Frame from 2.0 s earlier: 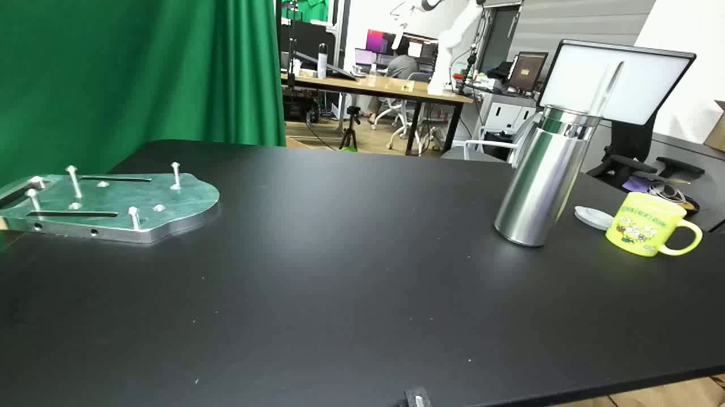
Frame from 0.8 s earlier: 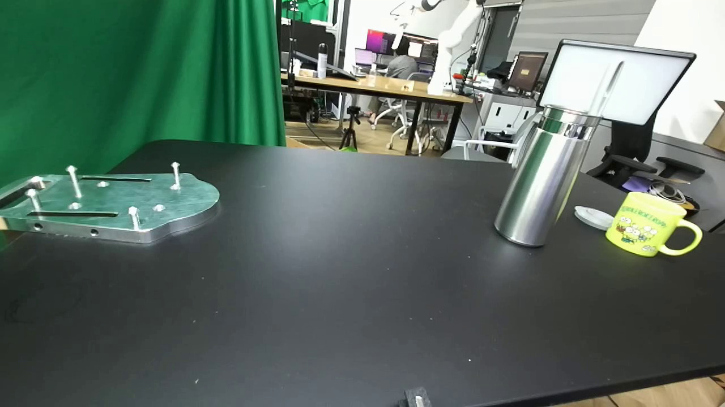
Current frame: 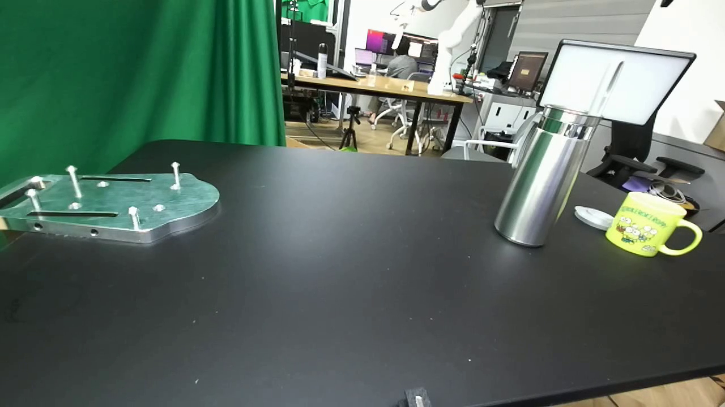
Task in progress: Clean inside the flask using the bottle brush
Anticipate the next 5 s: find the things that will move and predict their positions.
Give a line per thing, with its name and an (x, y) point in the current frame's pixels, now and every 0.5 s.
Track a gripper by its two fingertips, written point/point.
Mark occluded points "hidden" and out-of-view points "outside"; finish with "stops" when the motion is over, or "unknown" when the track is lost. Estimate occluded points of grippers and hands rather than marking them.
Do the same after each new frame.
white bottle brush: (583, 133) (583, 133) (583, 133) (583, 133) (583, 133) (583, 133) (583, 133) (583, 133) (585, 126) (599, 107) (595, 87)
gripper: outside/(668, 6) (698, 3)/outside (702, 7)/(619, 11) (702, 7)/(620, 11) (684, 18)/(607, 21) (666, 50)/(593, 51) (642, 77)/(575, 72) (617, 94)/(573, 87) (603, 95)/(592, 94) (613, 80)/(602, 80) (609, 54)/(598, 55)

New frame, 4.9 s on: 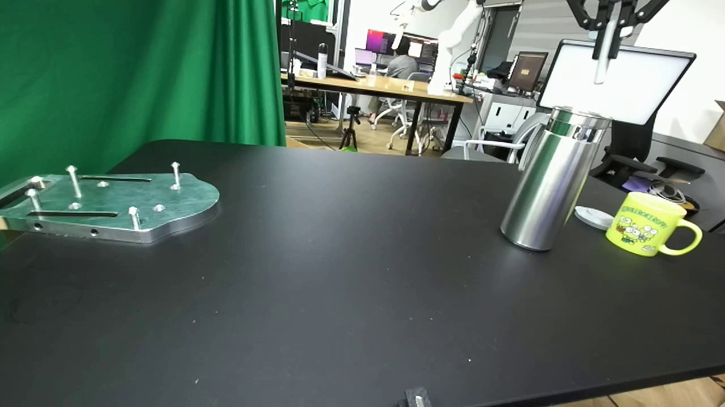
white bottle brush: (595, 90) (596, 67) (596, 85) (586, 125) (592, 97) (596, 61) (594, 63) (586, 115) (585, 131) (583, 96) (580, 58)
gripper: (608, 60)/(597, 61) (621, 13)/(609, 14) (614, 47)/(602, 47) (601, 91)/(590, 91) (606, 69)/(595, 68) (619, 20)/(608, 19) (618, 21)/(607, 20) (599, 89)/(588, 88) (597, 97)/(586, 97) (599, 65)/(588, 64) (599, 22)/(588, 20)

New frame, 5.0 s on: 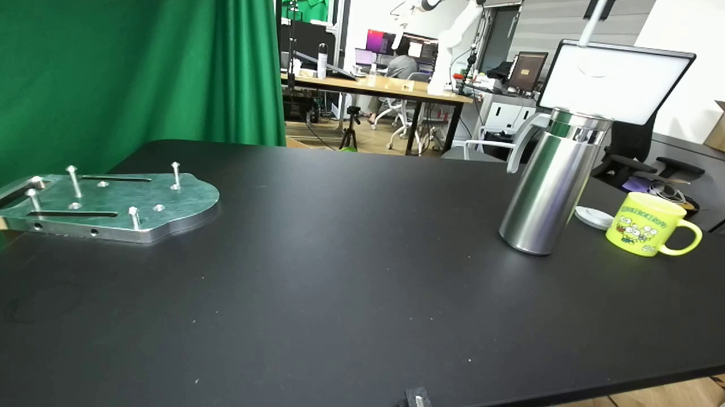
white bottle brush: (580, 58) (590, 40) (598, 56) (596, 79) (582, 108) (575, 121) (590, 82) (594, 75) (585, 94) (593, 59) (590, 70)
gripper: (599, 22)/(588, 20) outside (626, 14)/(614, 12) (621, 43)/(609, 41) (599, 83)/(588, 81) (589, 96)/(579, 95) (617, 42)/(606, 40) (619, 25)/(608, 24) (593, 96)/(582, 95) (611, 32)/(600, 31) (619, 17)/(608, 16)

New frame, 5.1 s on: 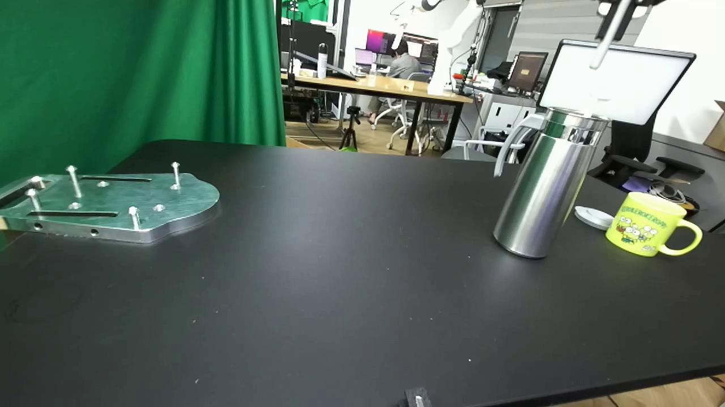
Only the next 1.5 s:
white bottle brush: (588, 79) (579, 119) (595, 66) (594, 75)
gripper: (611, 45)/(600, 43) (594, 95)/(583, 94) (617, 23)/(606, 22) (620, 30)/(609, 29)

